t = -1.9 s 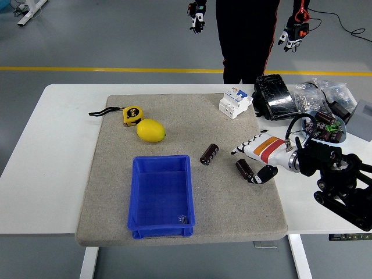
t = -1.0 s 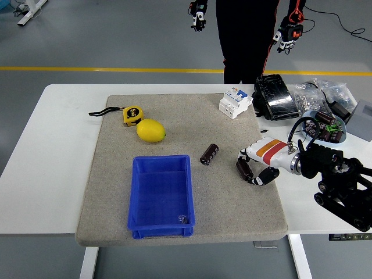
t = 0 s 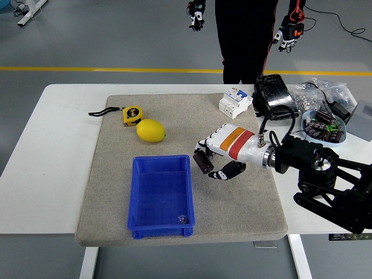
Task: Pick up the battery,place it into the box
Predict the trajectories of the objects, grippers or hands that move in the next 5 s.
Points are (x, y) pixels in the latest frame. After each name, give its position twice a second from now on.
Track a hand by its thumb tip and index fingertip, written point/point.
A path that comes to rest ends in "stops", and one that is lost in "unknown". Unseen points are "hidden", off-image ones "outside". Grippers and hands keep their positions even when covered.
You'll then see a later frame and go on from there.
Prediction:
dark cylindrical battery: (203, 162) (176, 181) (172, 205) (175, 202) stops
dark cylindrical battery: (209, 154) hidden hidden (209, 154) (209, 154) (209, 154) (210, 158) (214, 164) (218, 167) (220, 169) (222, 168)
white robot hand: (209, 175)/(196, 152) (184, 188)/(164, 162) (184, 191)/(152, 150) (205, 172)/(182, 134) (213, 168)/(193, 137) (220, 169)/(200, 145) (224, 171)/(206, 150) (225, 171)/(213, 156) (226, 172)/(218, 160) (227, 173)/(220, 162) (229, 172)/(222, 161)
gloved human hand on the left: (203, 22)/(199, 30) (204, 22)/(200, 30) (205, 23)/(201, 30) (205, 23)/(201, 31) (205, 23)/(201, 31) (206, 24)/(201, 32) (203, 23)/(199, 32) (203, 23)/(199, 31) (209, 27)/(205, 35) (221, 35)/(216, 43) (247, 39)/(241, 46)
gloved human hand on the right: (273, 43)/(280, 51) (273, 43)/(280, 50) (274, 43)/(281, 50) (274, 43)/(281, 50) (274, 42)/(281, 50) (275, 42)/(282, 49) (273, 43)/(280, 50) (273, 43)/(279, 51) (282, 45)/(288, 52) (306, 60)/(311, 66) (326, 77)/(332, 83)

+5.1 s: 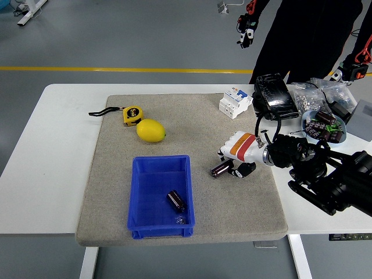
dark cylindrical battery: (222, 168) (237, 164) (245, 164) (239, 153) (235, 151) (235, 152) (238, 157) (240, 160) (241, 161) (242, 161) (239, 160)
white robot hand: (229, 171)/(223, 160) (245, 167)/(239, 156) (255, 166)/(249, 155) (258, 176)/(231, 143) (242, 174)/(223, 144) (234, 173)/(226, 152) (233, 166)/(231, 154) (234, 167)/(233, 155) (234, 168)/(234, 157) (235, 169)/(235, 157) (232, 167)/(231, 156)
gloved human hand on the left: (252, 40)/(246, 47) (255, 53)/(246, 60) (258, 58)/(249, 65) (255, 55)/(247, 62) stops
gloved human hand on the right: (330, 80)/(336, 86) (340, 83)/(345, 90) (337, 81)/(343, 88) stops

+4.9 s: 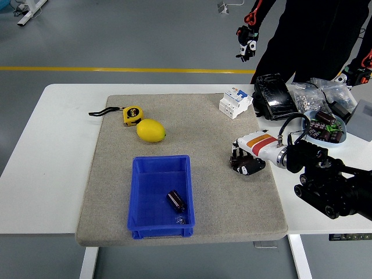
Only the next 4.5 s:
dark cylindrical battery: (242, 161) (228, 154) (191, 159) (171, 178) (148, 185) (144, 186) (144, 186) (144, 186) (144, 186) hidden
white robot hand: (235, 169)/(234, 157) (221, 163)/(220, 151) (186, 170)/(181, 156) (171, 186)/(158, 172) (163, 175)/(143, 149) (194, 137)/(188, 119) (230, 124)/(228, 112) (272, 123)/(257, 115) (290, 122)/(274, 108) (299, 124)/(285, 112)
gloved human hand on the left: (254, 54)/(246, 60) (254, 54)/(246, 60) (254, 55)/(246, 62) (254, 55)/(245, 62) (253, 54)/(245, 61) (232, 51)/(222, 58) (177, 59)/(164, 65) (146, 143)/(140, 163) (149, 168)/(144, 199) (151, 171)/(145, 202)
gloved human hand on the right: (334, 81)/(342, 88) (334, 81)/(342, 88) (335, 82)/(342, 88) (335, 82)/(342, 88) (336, 82)/(343, 89) (335, 81)/(341, 88) (305, 37)/(308, 44) (188, 43)/(193, 60) (162, 173)/(171, 199) (165, 189)/(173, 214)

